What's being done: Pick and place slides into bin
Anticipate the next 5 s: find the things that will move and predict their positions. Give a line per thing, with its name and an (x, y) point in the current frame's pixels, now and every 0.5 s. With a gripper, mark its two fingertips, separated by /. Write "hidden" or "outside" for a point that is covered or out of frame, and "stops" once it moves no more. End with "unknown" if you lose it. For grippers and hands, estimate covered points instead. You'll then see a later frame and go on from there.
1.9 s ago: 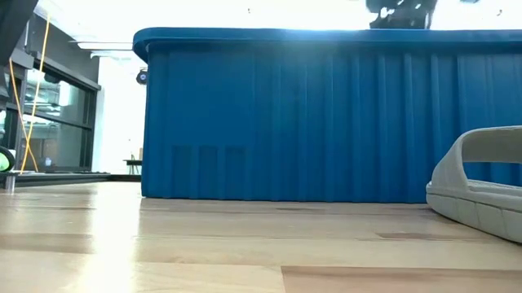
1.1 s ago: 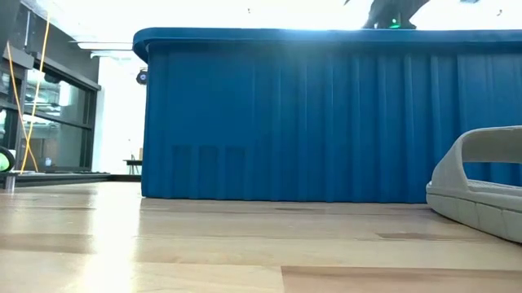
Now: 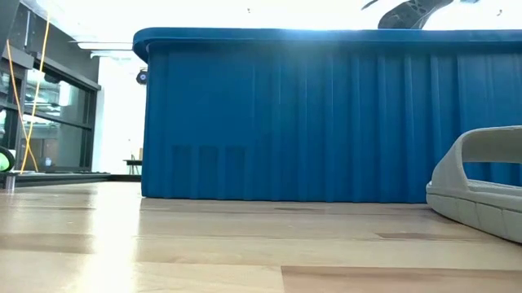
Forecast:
left gripper: (353, 133)/(370, 133) (347, 132)/(378, 133) (364, 109)/(399, 111) outside outside outside outside outside outside outside outside

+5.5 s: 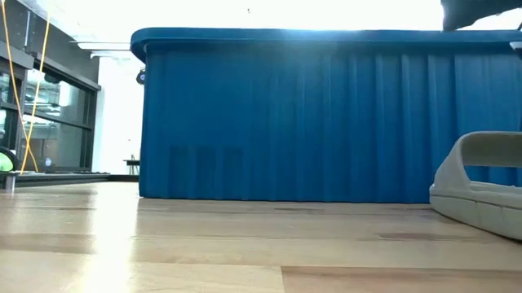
gray slide sandal: (493, 186) (497, 181) (496, 139) (486, 88) hidden hidden hidden hidden hidden hidden hidden
right gripper: outside outside outside outside outside outside outside (363, 39)/(375, 41) (391, 88)/(401, 90) (385, 104)/(395, 106) (379, 120)/(389, 122)

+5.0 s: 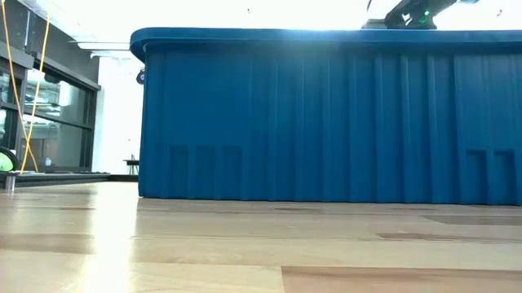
left gripper: outside outside outside outside outside outside outside outside outside (134, 3)/(134, 7) (130, 14)/(130, 19)
right gripper: (379, 120)/(389, 122) (371, 126)/(387, 128) (365, 125)/(396, 128) (366, 117)/(400, 119) (369, 104)/(405, 106) (352, 60)/(390, 62) outside outside outside (430, 17)/(495, 2) (452, 22)/(517, 12)

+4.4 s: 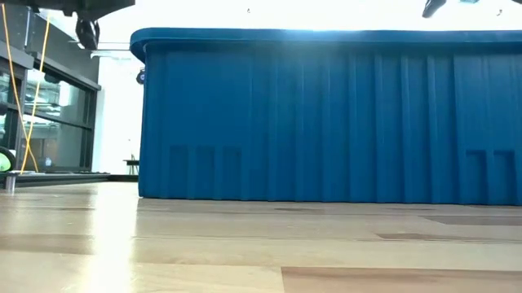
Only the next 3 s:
left gripper: (135, 1)/(135, 4) (130, 12)/(130, 17) (129, 20)/(129, 25) (129, 41)/(129, 46) (133, 42)/(133, 49) (137, 46)/(137, 53) (136, 47)/(136, 54)
right gripper: (425, 16)/(489, 0) (450, 20)/(515, 9) (458, 30)/(520, 22) stops

